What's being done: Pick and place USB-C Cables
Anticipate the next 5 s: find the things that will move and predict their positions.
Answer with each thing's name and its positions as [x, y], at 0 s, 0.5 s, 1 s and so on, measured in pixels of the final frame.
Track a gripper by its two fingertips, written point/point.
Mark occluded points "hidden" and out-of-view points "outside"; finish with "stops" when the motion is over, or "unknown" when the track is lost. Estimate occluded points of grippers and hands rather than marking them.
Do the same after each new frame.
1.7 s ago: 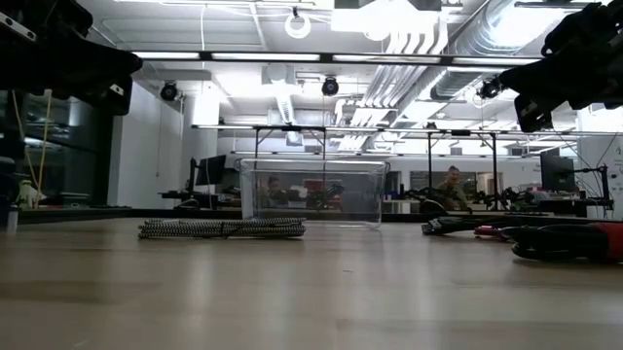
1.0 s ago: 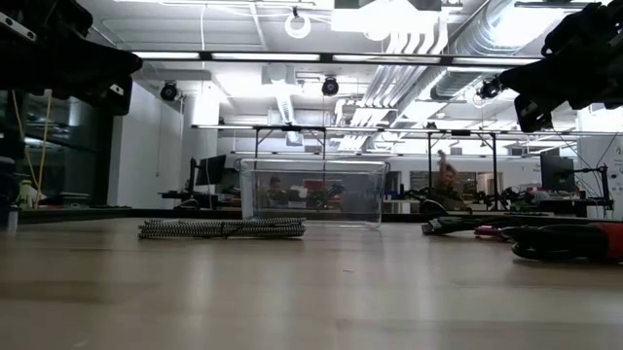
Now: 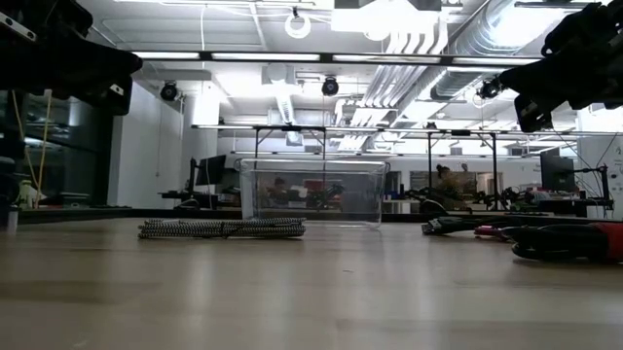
black-and-white braided cable: [222, 228] [222, 228] [222, 228] [222, 228] [222, 228] [222, 228] [222, 228] [221, 228] [224, 185] [222, 91] [205, 47]
robot's left gripper: [138, 59]/[138, 59] [138, 59]/[138, 59] [138, 57]/[138, 57] [142, 26]/[142, 26] [196, 13]/outside [249, 50]/[242, 21] [245, 177]/[232, 167] [231, 243]/[229, 250] [234, 222]/[234, 222] [234, 61]/[234, 61] [219, 37]/[219, 37]

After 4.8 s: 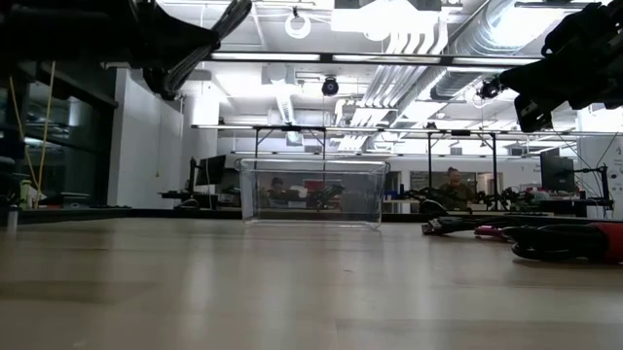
black-and-white braided cable: [204, 47] [205, 48] [206, 49] [207, 51] [207, 53] [245, 70] [293, 92] [314, 149] [310, 183] [309, 192] [311, 191]
robot's left gripper: [219, 39]/[219, 39] [219, 38]/[219, 38] [221, 41]/[221, 41] [221, 40]/[221, 40] [222, 47]/[222, 47] [226, 53]/[226, 53] [294, 77]/[294, 77] [319, 150]/[319, 150] [314, 181]/[314, 181] [310, 193]/[310, 193] [305, 199]/[305, 199]

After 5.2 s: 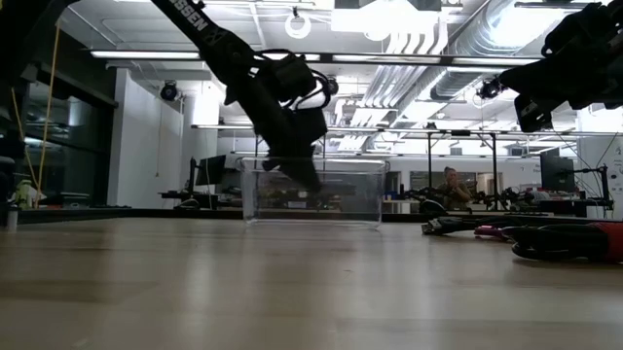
black-and-white braided cable: [311, 191] [306, 196] [302, 202] [302, 207] [302, 213] stops
clear plastic bin: [312, 193] [305, 193] [300, 193] stops
robot's left gripper: [319, 187]/[319, 187] [320, 184]/[320, 184] [308, 207]/[308, 207] [307, 208]/[311, 206] [307, 192]/[319, 184] [286, 84]/[295, 74] [248, 49]/[250, 37] [224, 53]/[220, 41] [220, 32]/[215, 18] stops
robot's right gripper: [502, 81]/[502, 81] [502, 81]/[502, 81] [502, 81]/[502, 81] [502, 81]/[502, 81] [502, 81]/[502, 81] [502, 81]/[502, 81] [502, 81]/[502, 81] [502, 81]/[502, 81] [502, 81]/[502, 81] [493, 37]/[493, 37] [477, 86]/[475, 94]

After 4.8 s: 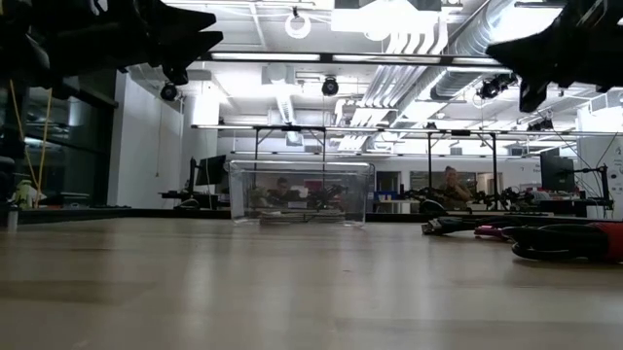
black bundled cable: [473, 226] [473, 226] [473, 226] [473, 226] [472, 226] [471, 226] [470, 226] [475, 216] [454, 167] [393, 99] [349, 61]
robot's right gripper: [486, 54]/[485, 55] [474, 128]/[474, 141] [464, 193]/[469, 193] [468, 225]/[471, 224] [476, 230]/[476, 229] [469, 232]/[471, 230] [470, 243]/[472, 239] [480, 236]/[480, 235] [457, 174]/[457, 175] [372, 94]/[372, 94] [342, 68]/[342, 69]

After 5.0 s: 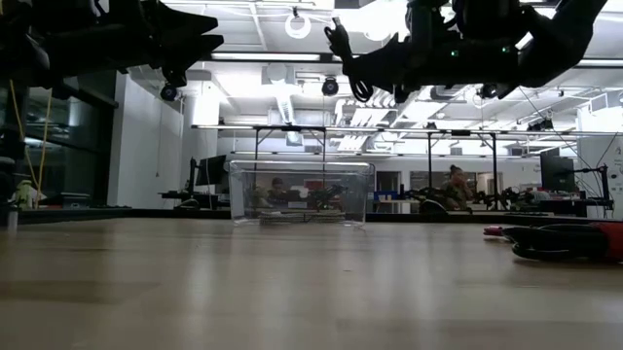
black bundled cable: [349, 61] [349, 59] [311, 61] [301, 140] [304, 183] [309, 191] [310, 196] [313, 203] stops
robot's right gripper: [342, 68]/[342, 69] [342, 67]/[342, 68] [307, 69]/[308, 69] [291, 159]/[291, 159] [295, 188]/[296, 188] [298, 196]/[300, 196] [296, 195]/[302, 197] [293, 192]/[306, 196] [310, 160]/[322, 163] [376, 119]/[385, 125] [391, 49]/[392, 61]

